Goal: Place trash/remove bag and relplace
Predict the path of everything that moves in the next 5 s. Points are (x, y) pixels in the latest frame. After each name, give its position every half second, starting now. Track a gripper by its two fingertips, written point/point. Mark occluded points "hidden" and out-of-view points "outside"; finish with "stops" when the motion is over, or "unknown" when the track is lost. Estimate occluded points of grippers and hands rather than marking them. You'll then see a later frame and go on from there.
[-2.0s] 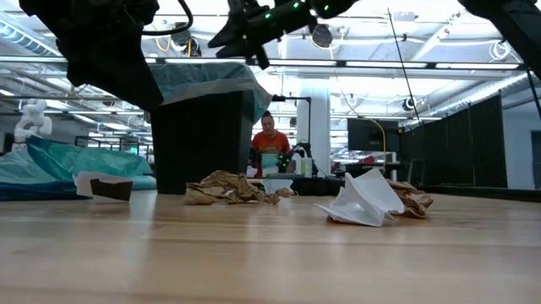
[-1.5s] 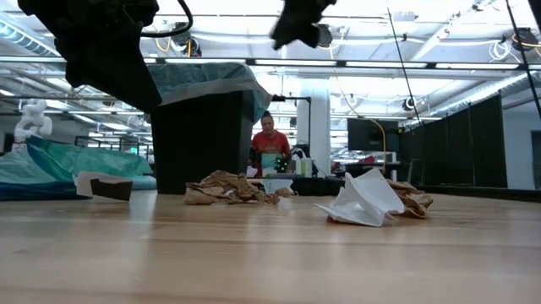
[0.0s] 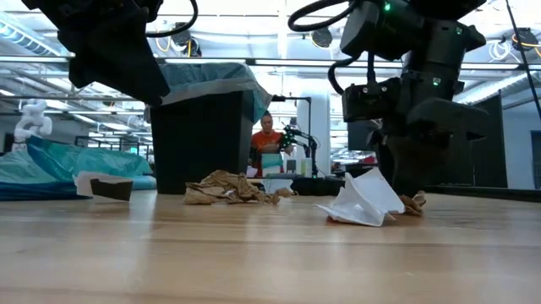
small crumpled brown paper: (407, 203) (332, 119) (257, 36) hidden hidden hidden hidden hidden hidden hidden hidden
robot's left gripper: (161, 105)/(168, 95) (161, 105)/(168, 96) (162, 105)/(168, 96) (163, 105)/(168, 98) (167, 107)/(173, 100) (163, 110)/(168, 104) (150, 119)/(155, 114) (151, 118)/(155, 112) (153, 117)/(155, 112) (120, 139)/(124, 134) (111, 191)/(116, 194)
robot's right gripper: (399, 216)/(396, 215) (344, 113)/(344, 113) (256, 33)/(256, 33) (233, 13)/(233, 13) (229, 39)/(234, 45) (245, 58)/(251, 64) (293, 76)/(295, 82) (337, 47)/(337, 53) (408, 83)/(408, 94) (401, 113)/(400, 125) (403, 107)/(401, 120)

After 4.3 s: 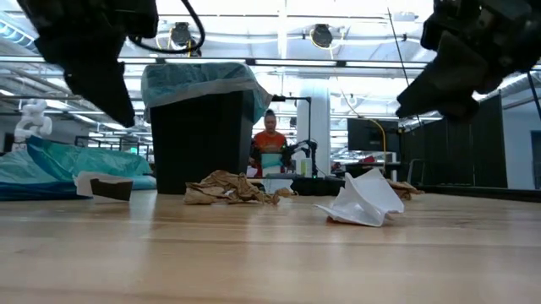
black and white paper scrap: (104, 187) (103, 186) (102, 186) (103, 186) (110, 186) (124, 187) (167, 193) (168, 193) (168, 194) stops
robot's left gripper: (132, 127)/(133, 120) (117, 169)/(123, 168) (115, 194)/(121, 197) (121, 152)/(125, 157) (93, 185)/(92, 196) (121, 161)/(121, 161) (164, 73)/(164, 73) (186, 85)/(186, 85) (174, 163)/(173, 170) (168, 198)/(169, 209) (191, 129)/(191, 129)
robot's right gripper: (399, 104)/(398, 116) (400, 109)/(399, 122) (406, 106)/(403, 119) (405, 104)/(402, 117) (405, 103)/(402, 117) (403, 99)/(401, 114) (403, 99)/(401, 114) (403, 99)/(401, 114) (404, 100)/(401, 114) (416, 95)/(411, 110) (418, 96)/(414, 111)

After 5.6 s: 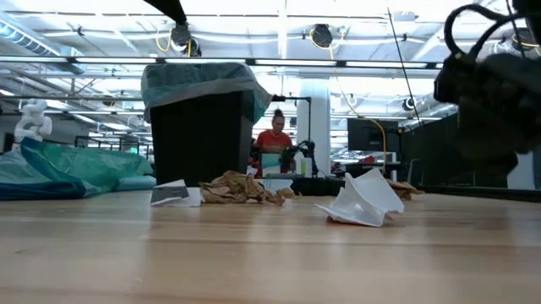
black and white paper scrap: (176, 194) (176, 194) (176, 194) (176, 194) (176, 194) (176, 194) (176, 194) (176, 194) (171, 194) (162, 195) (164, 172)
robot's left gripper: (183, 22)/(183, 22) (189, 23)/(189, 23) (198, 37)/(198, 37) (205, 47)/(206, 47) (208, 49)/(208, 49) (217, 53)/(218, 52) (230, 125)/(256, 111) (179, 147)/(216, 140) (166, 163)/(200, 163) (170, 234)/(197, 237) (183, 165)/(183, 165)
robot's right gripper: (426, 177)/(427, 185) (418, 169)/(417, 178) (387, 129)/(387, 138) (362, 96)/(364, 110) outside/(328, 20) (365, 18)/(369, 34) (402, 44)/(401, 54) (407, 44)/(404, 53) (395, 33)/(393, 44) stops

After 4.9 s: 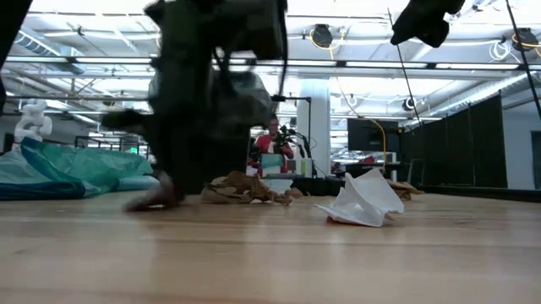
black and white paper scrap: (156, 195) (198, 68) (195, 30) hidden hidden hidden hidden hidden hidden hidden hidden
robot's left gripper: (179, 196)/(179, 196) (194, 63)/(194, 63) (194, 27)/(194, 27) (188, 49)/(194, 48) (166, 27)/(177, 17) outside outside outside outside outside (137, 23)/(137, 23)
robot's right gripper: (395, 32)/(393, 44) (389, 38)/(389, 50) (372, 50)/(374, 62) (358, 46)/(362, 59) (354, 45)/(357, 57) (352, 58)/(354, 68) (356, 54)/(355, 65) (358, 52)/(357, 64) (344, 38)/(347, 54) (337, 29)/(339, 45) (336, 31)/(338, 47)

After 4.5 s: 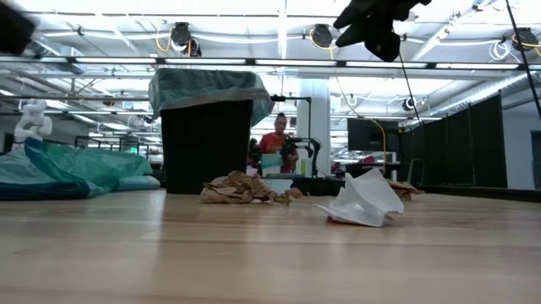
brown paper scrap: hidden (123, 30) (185, 35) hidden hidden hidden hidden hidden hidden hidden hidden
robot's left gripper: outside (137, 23)/(137, 23) (192, 28)/(192, 27) (203, 47)/(212, 43) (185, 45)/(196, 39) (146, 2)/outside (95, 69)/(119, 65) (40, 109)/(65, 110) outside outside outside
robot's right gripper: (337, 29)/(339, 45) (336, 31)/(338, 47) (326, 29)/(328, 47) (326, 22)/(328, 40) (327, 23)/(328, 41) (330, 27)/(329, 43) stops

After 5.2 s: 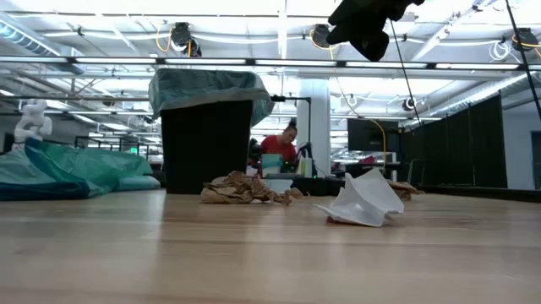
grey-white paper scrap: hidden hidden (139, 20) (180, 31) (200, 44) hidden hidden hidden hidden hidden hidden
robot's left gripper: outside outside outside (175, 19)/(175, 19) (211, 48)/(211, 48) (207, 52)/(211, 50) (199, 45)/(205, 40) (184, 31)/(188, 25) (133, 50)/(132, 38) (118, 62)/(111, 52) (129, 50)/(121, 39)
robot's right gripper: (332, 25)/(331, 42) (332, 25)/(330, 42) (332, 25)/(330, 42) (325, 34)/(328, 50) (313, 35)/(321, 52) (313, 40)/(320, 56) (303, 44)/(307, 57) (300, 46)/(304, 61) (258, 56)/(267, 74) (240, 110)/(252, 122) (236, 121)/(254, 136)

